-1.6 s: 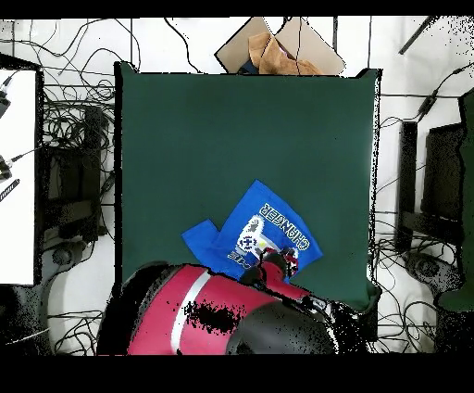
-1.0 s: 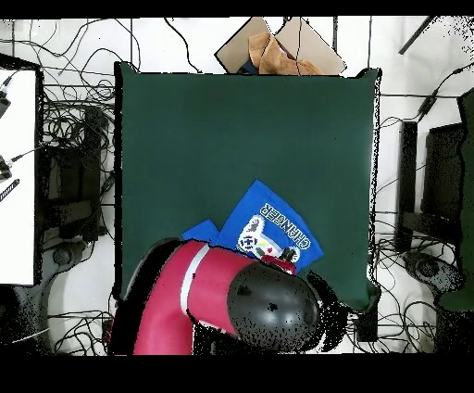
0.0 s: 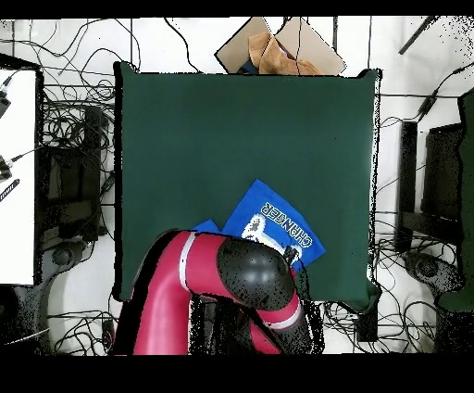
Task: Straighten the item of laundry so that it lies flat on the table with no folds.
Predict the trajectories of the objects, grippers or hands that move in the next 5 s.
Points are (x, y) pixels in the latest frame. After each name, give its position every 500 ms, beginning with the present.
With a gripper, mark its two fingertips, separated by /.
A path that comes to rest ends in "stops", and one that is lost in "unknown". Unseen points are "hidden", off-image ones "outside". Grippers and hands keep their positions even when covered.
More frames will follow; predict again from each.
blue printed T-shirt: (260, 247) (260, 247) (260, 247) (260, 247) (260, 247) (262, 246) (263, 245) (264, 245) (264, 245) (264, 244) (279, 234)
gripper: (291, 250)/(291, 250) (291, 250)/(291, 250) (291, 249)/(291, 249) (292, 249)/(292, 249) (292, 249)/(292, 249) (293, 248)/(293, 248) (298, 243)/(298, 243) (298, 242)/(298, 242) (299, 241)/(299, 241) (300, 240)/(300, 240) (314, 225)/(314, 225)

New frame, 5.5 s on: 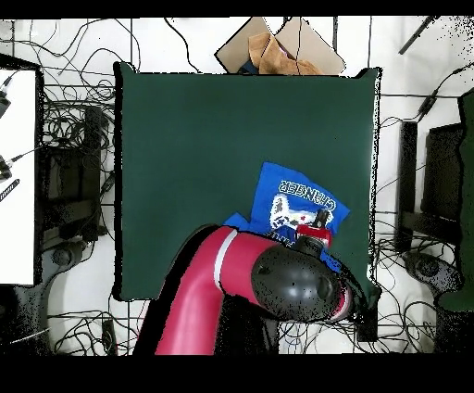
gripper: (322, 213)/(322, 213) (326, 206)/(326, 206) (328, 208)/(328, 208) (336, 241)/(336, 241) (334, 224)/(334, 224) (295, 194)/(295, 194) (264, 183)/(264, 183) (249, 178)/(249, 178) (262, 181)/(262, 181) (259, 179)/(259, 179) (265, 160)/(265, 160)

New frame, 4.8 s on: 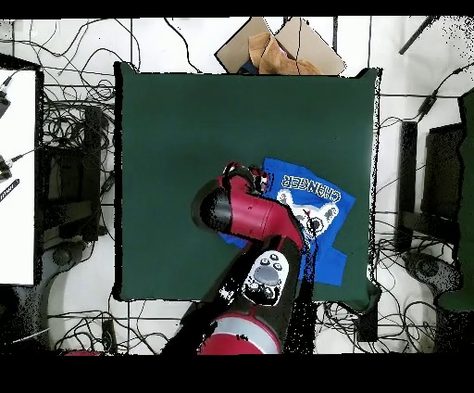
blue printed T-shirt: (295, 222) (295, 222) (295, 222) (295, 221) (290, 218) (279, 211) (263, 202) (258, 200) stops
gripper: (261, 167)/(261, 167) (278, 158)/(278, 158) (290, 179)/(290, 179) (287, 179)/(287, 179) (283, 174)/(283, 174) (248, 165)/(248, 165) (210, 173)/(210, 173) (186, 182)/(186, 182) (190, 187)/(190, 187) (213, 182)/(213, 182) (244, 175)/(244, 175)

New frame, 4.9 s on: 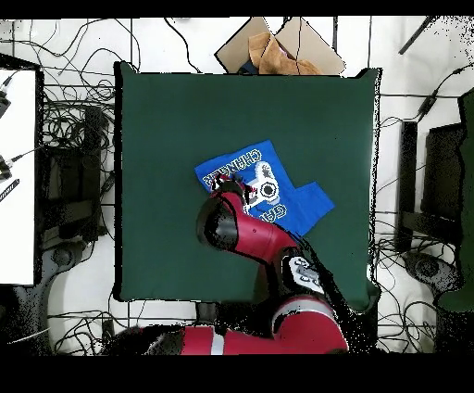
gripper: (239, 175)/(239, 175) (250, 180)/(250, 180) (251, 180)/(251, 180) (255, 179)/(255, 179) (257, 175)/(257, 175) (257, 168)/(257, 168) (259, 167)/(259, 167) (262, 164)/(262, 164) (264, 164)/(264, 164) (273, 166)/(273, 166) (282, 166)/(282, 166)

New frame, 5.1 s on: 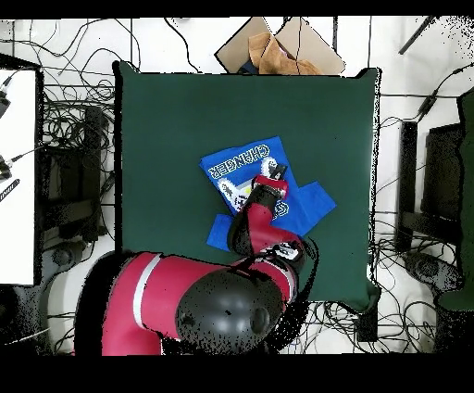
gripper: (283, 166)/(283, 166) (284, 164)/(284, 164) (291, 181)/(291, 181) (297, 176)/(297, 176) (290, 163)/(290, 163) (274, 175)/(274, 175) (254, 191)/(254, 191) (240, 216)/(240, 216) (222, 241)/(222, 241) (208, 253)/(208, 253) (200, 248)/(200, 248)

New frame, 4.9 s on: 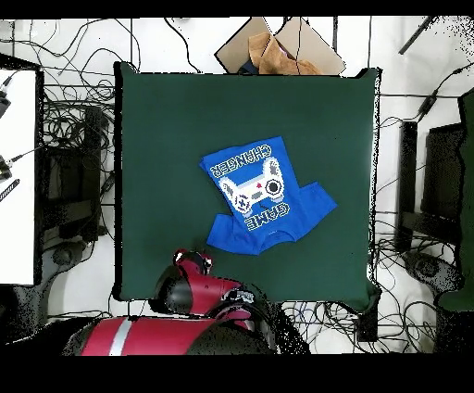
gripper: (200, 249)/(200, 249) (206, 239)/(206, 239) (214, 239)/(214, 239) (214, 241)/(214, 241) (218, 233)/(218, 233) (228, 227)/(228, 227) (238, 222)/(238, 222) (233, 231)/(233, 231) (215, 248)/(215, 248) (204, 248)/(204, 248) (197, 249)/(197, 249)

